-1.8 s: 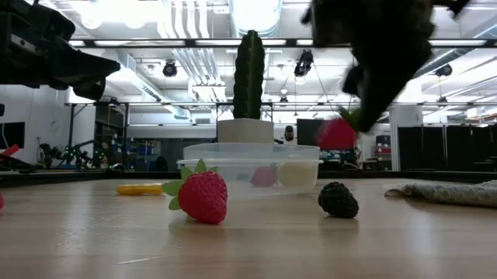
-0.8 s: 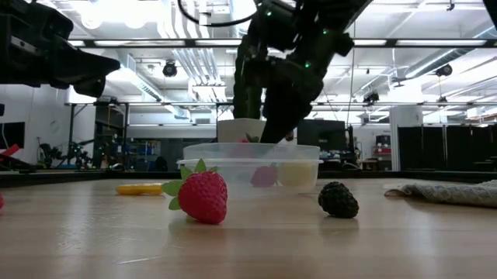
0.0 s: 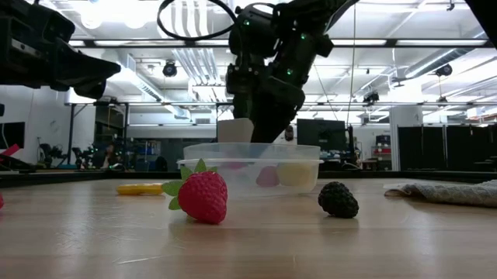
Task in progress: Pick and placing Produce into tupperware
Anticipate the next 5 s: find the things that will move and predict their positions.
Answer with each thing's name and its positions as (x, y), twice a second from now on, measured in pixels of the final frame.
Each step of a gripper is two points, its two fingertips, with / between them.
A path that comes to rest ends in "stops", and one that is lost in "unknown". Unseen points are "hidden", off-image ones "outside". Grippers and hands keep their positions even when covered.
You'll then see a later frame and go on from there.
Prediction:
red strawberry: (235, 161) (236, 176) (236, 176) (236, 176) (236, 176) (236, 176) (236, 176) (236, 176) (231, 176) stops
robot's right gripper: (248, 160)/(248, 160) (250, 160)/(250, 161) (227, 105)/(227, 107) (233, 138)/(235, 139) (235, 140)/(237, 141) (262, 154)/(263, 156) (256, 170)/(259, 170) (256, 177)/(259, 175) (248, 189)/(251, 187) (249, 188)/(252, 187) (256, 192)/(256, 192)

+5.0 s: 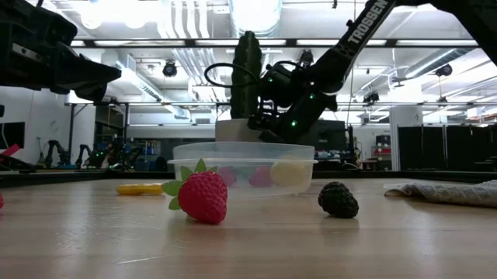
dark blackberry: hidden hidden (249, 134) (242, 131) (244, 147) (250, 151) (251, 152) (251, 172) (253, 177) stops
robot's right gripper: (256, 192)/(256, 192) (263, 172)/(263, 172) (257, 136)/(257, 136) (253, 135)/(253, 135) (255, 150)/(255, 150) (262, 154)/(262, 154) (261, 154)/(261, 154) (261, 154)/(261, 154) (244, 124)/(244, 127) (281, 13)/(279, 20) outside

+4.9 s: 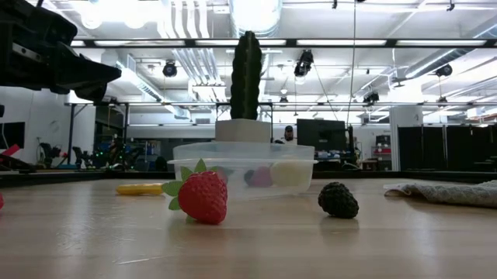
dark blackberry: (338, 200) (338, 200) (338, 200) (338, 200) (338, 200) (338, 200) (338, 200) (338, 200) (339, 200) (343, 201) (348, 201)
robot's right gripper: outside (368, 50)/(333, 75) (351, 137)/(324, 148) (347, 170)/(324, 178) (349, 184)/(322, 193) (350, 190)/(323, 197) (353, 199)/(325, 205) (344, 198)/(320, 204) (342, 197)/(320, 206) (345, 217)/(316, 227) (361, 225)/(332, 229)

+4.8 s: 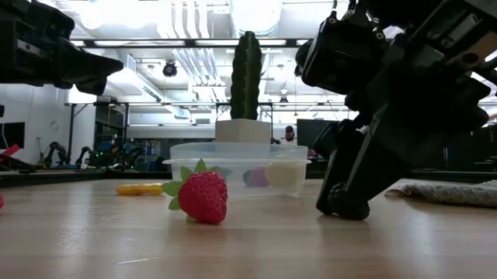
dark blackberry: (348, 201) (348, 201) (349, 201) (345, 197) (320, 176) (296, 155) (275, 143) (259, 148) (243, 152) (238, 162) (241, 173)
robot's right gripper: (355, 216)/(327, 224) (373, 232)/(341, 235) (379, 237)/(349, 239) (374, 242)/(361, 242) (384, 217)/(368, 219) (326, 174)/(317, 178) (247, 116)/(245, 120) (233, 121)/(232, 122) (237, 138)/(236, 139) (226, 159)/(226, 161) (228, 156)/(228, 158)

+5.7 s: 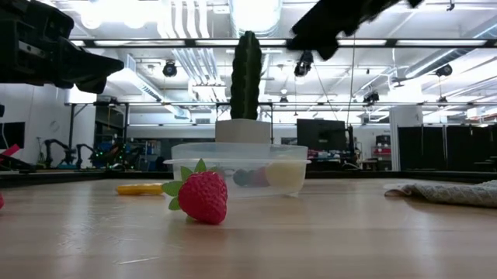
robot's left gripper: (118, 69)/(118, 69) (119, 53)/(119, 53) (134, 80)/(132, 81) (147, 104)/(143, 108) (170, 121)/(165, 132) (195, 142)/(191, 156) (200, 149)/(195, 164) (198, 150)/(193, 166) (198, 153)/(195, 165) (197, 158)/(196, 163) (196, 161)/(196, 161)
robot's right gripper: (291, 34)/(286, 48) (345, 36)/(335, 49) (326, 24)/(321, 34) (288, 72)/(289, 76) (315, 80)/(315, 82) (337, 86)/(336, 89) (340, 89)/(339, 93) stops

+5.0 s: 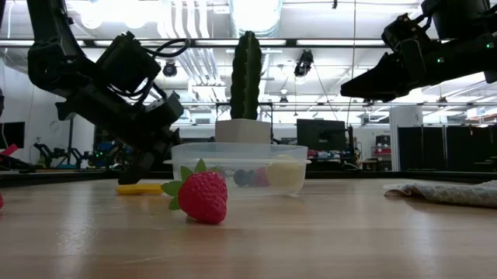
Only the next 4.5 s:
red strawberry: hidden (197, 166) (200, 156) (202, 146) (204, 149) (206, 164) (205, 169) (204, 175) stops
robot's left gripper: (196, 161)/(196, 161) (197, 138)/(197, 138) (199, 74)/(199, 74) (200, 82)/(200, 82) (202, 122)/(202, 122) (204, 130)/(204, 130) (204, 130)/(204, 130) (207, 123)/(202, 123) (173, 110)/(169, 109) (151, 133)/(143, 131)

